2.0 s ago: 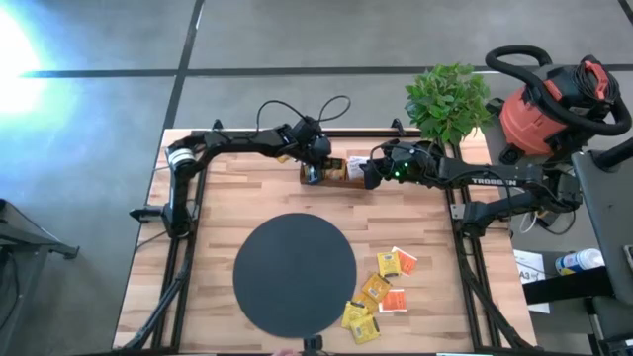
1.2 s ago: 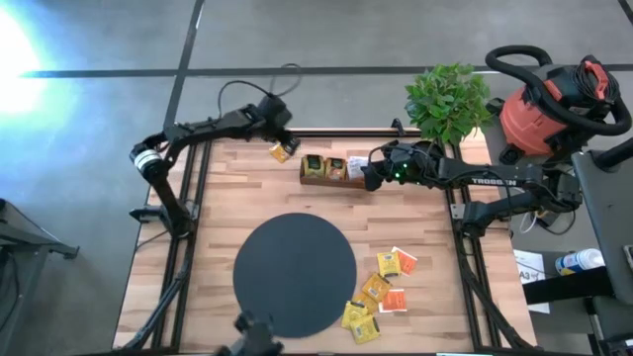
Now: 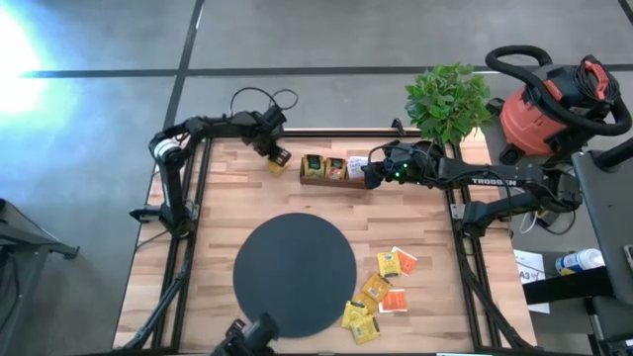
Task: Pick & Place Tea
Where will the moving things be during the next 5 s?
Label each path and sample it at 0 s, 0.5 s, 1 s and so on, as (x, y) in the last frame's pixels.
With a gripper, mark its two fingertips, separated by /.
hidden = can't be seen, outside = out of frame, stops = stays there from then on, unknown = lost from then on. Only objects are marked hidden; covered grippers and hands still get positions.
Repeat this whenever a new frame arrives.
orange and red tea bag: (277, 165) (280, 176) (283, 184) (283, 178) (292, 156) (293, 129) (257, 129) (258, 132) (264, 127) (273, 129) (281, 131)
robot's left gripper: (271, 157)/(276, 160) (280, 175)/(285, 179) (282, 180)/(284, 182) (280, 175)/(280, 175) (292, 146)/(292, 146) (289, 110)/(289, 110) (259, 110)/(259, 110) (257, 113)/(257, 113) (265, 108)/(265, 108) (281, 110)/(281, 110) (286, 114)/(286, 114)
robot's right gripper: (361, 168)/(367, 166) (358, 169)/(364, 166) (347, 174)/(352, 172) (334, 174)/(337, 171) (329, 166)/(332, 165) (322, 148)/(323, 147) (313, 105)/(306, 106) (290, 110)/(282, 113) (297, 121)/(287, 123) stops

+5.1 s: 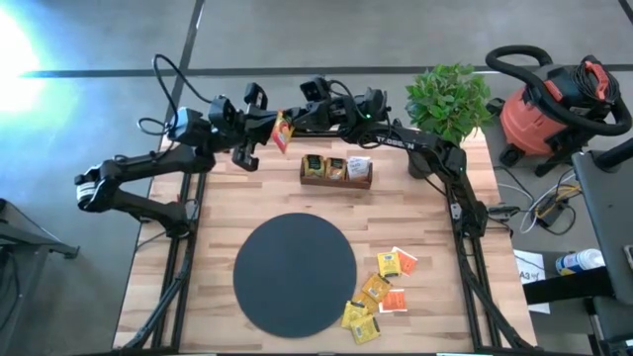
orange and red tea bag: (283, 132) (285, 131) (283, 133) (284, 130) (295, 145) (329, 155) (336, 166) stops
robot's left gripper: (285, 113)/(285, 113) (289, 112)/(289, 112) (287, 127)/(287, 127) (267, 141)/(267, 141) (268, 149)/(268, 149) stops
robot's right gripper: (297, 123)/(289, 125) (294, 124)/(292, 125) (297, 125)/(297, 125) (288, 129)/(288, 129) (300, 143)/(300, 143) (330, 151)/(330, 151) (336, 160)/(336, 160) (339, 170)/(339, 170) stops

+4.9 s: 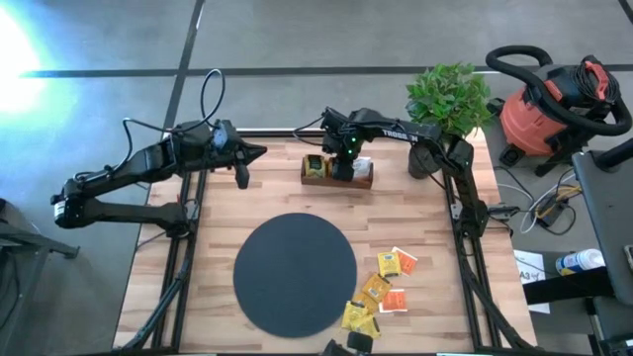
yellow tea bag: (389, 264) (389, 264) (389, 264) (389, 264) (389, 264) (389, 264) (389, 264) (389, 263) (387, 264) (387, 265) (379, 253)
robot's left gripper: (267, 149)/(267, 149) (267, 149)/(267, 149) (269, 152)/(270, 152) (270, 155)/(270, 155) (278, 170)/(278, 170) (296, 194)/(296, 194) (301, 199)/(301, 199) (300, 199)/(300, 200) (298, 205)/(298, 205) stops
robot's right gripper: (339, 168)/(339, 166) (339, 162)/(340, 157) (356, 194)/(356, 189) (380, 245)/(381, 240) (407, 268)/(412, 264) (411, 260)/(418, 256) (407, 260)/(414, 255) (401, 264)/(409, 258) (402, 263)/(410, 256) (405, 270)/(412, 263) (395, 271)/(396, 270)

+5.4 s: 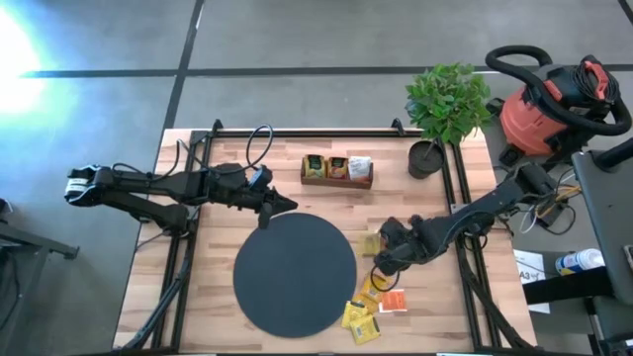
orange and white tea bag: hidden hidden hidden (335, 207) (332, 230) (338, 238) (338, 234) (338, 234) (338, 235) (337, 235) (332, 231)
robot's left gripper: (298, 206)/(298, 206) (300, 195)/(300, 196) (302, 164)/(302, 164) (308, 170)/(308, 170) (304, 193)/(304, 193) (322, 192)/(320, 204) (327, 212)/(323, 224) (330, 217)/(326, 229) (329, 222)/(329, 223) (327, 223)/(327, 223) (323, 223)/(323, 223)
robot's right gripper: (389, 247)/(389, 247) (381, 204)/(381, 204) (366, 178)/(366, 177) (337, 213)/(337, 212) (343, 236)/(343, 236) (343, 240)/(343, 240) (342, 235)/(342, 235) (341, 234)/(341, 234) (340, 233)/(339, 233) (336, 231)/(336, 231) (335, 227)/(333, 227)

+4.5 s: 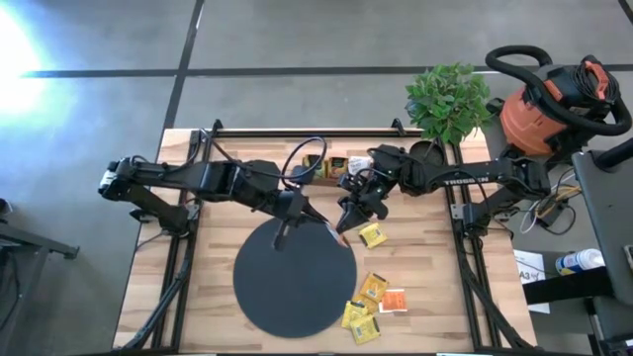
orange and white tea bag: (337, 235) (332, 231) (327, 226) (333, 199) (339, 171) (340, 179) (341, 188) (344, 195) (349, 201) (352, 206) (351, 208)
robot's left gripper: (327, 223)/(327, 223) (323, 223)/(323, 223) (316, 215)/(316, 215) (316, 180)/(316, 180) (333, 170)/(333, 170) (348, 166)/(348, 166) (337, 174)/(337, 174) (336, 196)/(336, 196) (343, 200)/(343, 200) (346, 206)/(346, 206) (342, 210)/(342, 210)
robot's right gripper: (336, 231)/(336, 231) (335, 227)/(333, 227) (340, 227)/(337, 227) (379, 232)/(383, 228) (389, 240)/(393, 236) (392, 248)/(396, 246) (388, 219)/(391, 216) (366, 202)/(371, 193) (354, 210)/(358, 199) (351, 212)/(353, 204) (350, 211)/(350, 209)

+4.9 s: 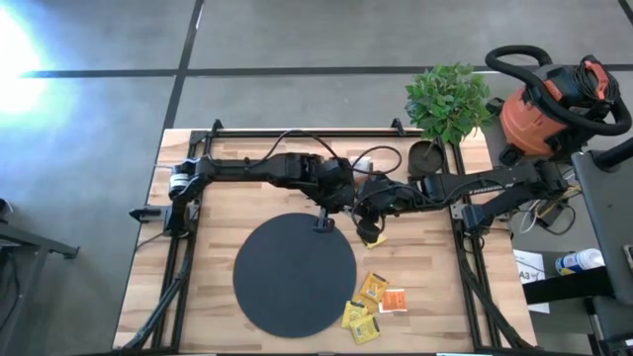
orange and white tea bag: (351, 209) (350, 207) (353, 198) (352, 184) (351, 171) (353, 169) (353, 169) (355, 169) (356, 168) (357, 173) (357, 167)
robot's left gripper: (343, 210)/(343, 210) (344, 207)/(344, 207) (338, 187)/(338, 195) (309, 182)/(309, 191) (270, 171)/(273, 179) (265, 171)/(268, 178) (263, 163)/(267, 170) stops
robot's right gripper: (350, 211)/(350, 208) (349, 209)/(349, 209) (352, 198)/(352, 198) (357, 180)/(357, 180) (356, 162)/(356, 162) (358, 161)/(358, 161) (354, 163)/(354, 163) (357, 162)/(357, 162) (359, 163)/(359, 163) (358, 168)/(358, 168) (357, 157)/(357, 157)

